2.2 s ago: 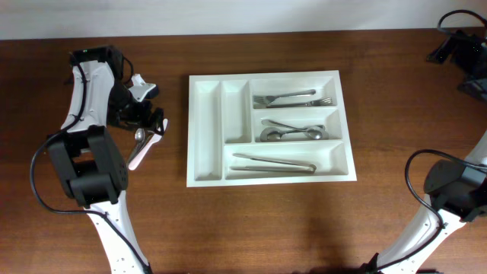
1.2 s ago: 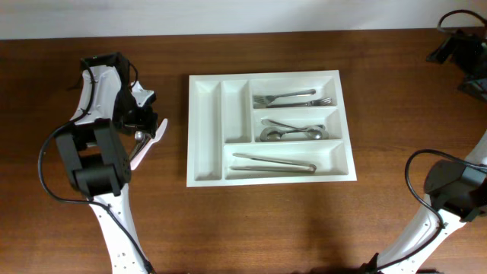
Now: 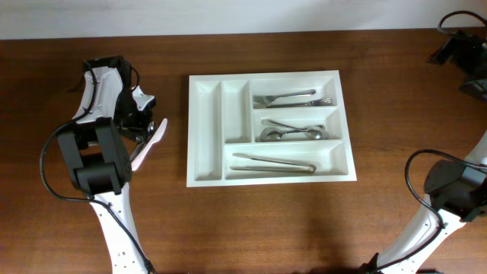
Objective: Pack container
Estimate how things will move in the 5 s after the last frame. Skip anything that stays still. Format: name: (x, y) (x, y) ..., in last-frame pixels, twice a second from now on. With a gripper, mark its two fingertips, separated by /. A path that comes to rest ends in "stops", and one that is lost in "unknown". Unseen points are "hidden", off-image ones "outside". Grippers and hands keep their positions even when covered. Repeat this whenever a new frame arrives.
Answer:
small metal teaspoon: (131, 151) (131, 143) (152, 118) (196, 115) (203, 130) stops
robot's left gripper: (138, 140)/(146, 141) (133, 128)/(141, 129) (157, 99)/(166, 101) (199, 91)/(208, 91) (191, 112)/(213, 107) (123, 93)/(155, 91) (132, 104)/(160, 111) (139, 118)/(162, 124) (142, 124)/(161, 129) (146, 125)/(158, 128) (148, 131)/(155, 132)

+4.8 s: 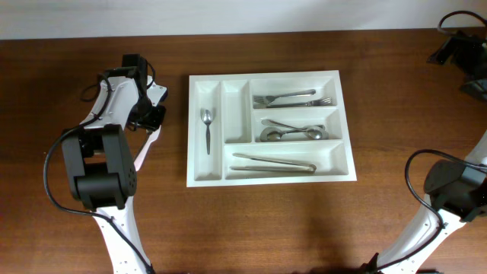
small metal teaspoon: (142, 142) (140, 144) (140, 144) (140, 144) (140, 144) (139, 147) (138, 148) (136, 148) (134, 149) (130, 150) (135, 146)
pale pink plastic knife: (148, 145) (148, 145) (148, 145) (148, 145) (148, 145) (148, 145) (148, 145) (148, 146) (145, 147) (138, 148) (135, 148)
robot's left gripper: (148, 127)/(156, 129) (147, 128)/(154, 130) (144, 130)/(151, 132) (135, 109)/(156, 114) (139, 121)/(159, 124) (139, 126)/(157, 128) (147, 128)/(158, 130) (146, 129)/(160, 130) (142, 130)/(157, 132) (140, 132)/(147, 132) (140, 135)/(148, 136)

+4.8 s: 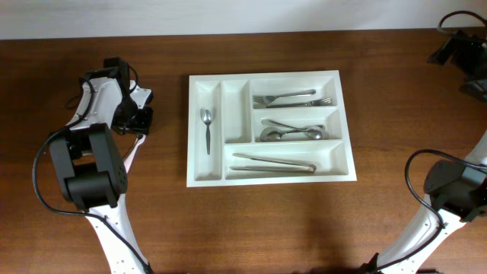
small metal teaspoon: (129, 151) (145, 139) (161, 126) (196, 119) (212, 126) (211, 135) stops
pale pink plastic knife: (135, 148) (135, 148) (135, 147) hidden hidden (135, 147) (135, 147) (134, 149) (131, 151) (127, 153) (126, 153)
robot's left gripper: (140, 133)/(147, 134) (137, 124)/(144, 125) (165, 104)/(173, 104) (215, 91)/(222, 90) (203, 101)/(223, 98) (142, 99)/(173, 100) (138, 121)/(163, 125) (141, 130)/(154, 132) (148, 131)/(152, 132) (145, 122)/(145, 122) (134, 121)/(144, 122)

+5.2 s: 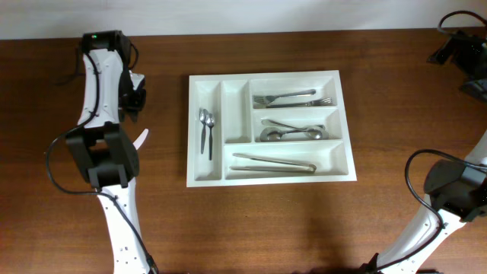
pale pink plastic knife: (126, 153) (126, 153) (126, 153) (126, 154) (128, 155) (157, 131) (202, 90) (235, 113) (240, 116) stops
robot's left gripper: (127, 120)/(137, 121) (74, 100)/(96, 102) (104, 141)/(120, 146) (123, 148)/(135, 156) (131, 154)/(132, 154) (131, 133)/(133, 134) (201, 85)/(204, 86) (222, 103)/(240, 101) (177, 66)/(202, 67) (113, 76)/(160, 89) (105, 73)/(155, 86)
robot's right gripper: (428, 59)/(458, 85) (428, 59)/(458, 85) (428, 59)/(458, 85) (429, 57)/(459, 83) (429, 57)/(459, 83) (428, 59)/(458, 85) (428, 59)/(458, 85) (428, 59)/(457, 85) (438, 30)/(473, 47) (460, 62)/outside (458, 76)/outside

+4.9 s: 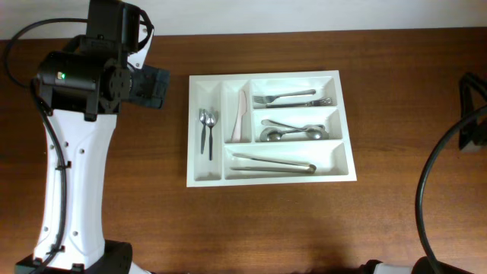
robot's left gripper: (105, 73)/(155, 86) (105, 73)/(155, 86) (105, 73)/(155, 86) (105, 73)/(155, 86) (104, 73)/(154, 86) (104, 73)/(154, 86) (104, 73)/(154, 86) (104, 73)/(154, 86) (65, 94)/(123, 101) (59, 156)/(114, 148) (100, 190)/(145, 185)
robot's right gripper: (458, 76)/outside (458, 76)/outside (468, 70)/outside (389, 137)/(447, 129) (349, 184)/(393, 178) (335, 193)/(373, 188) stops

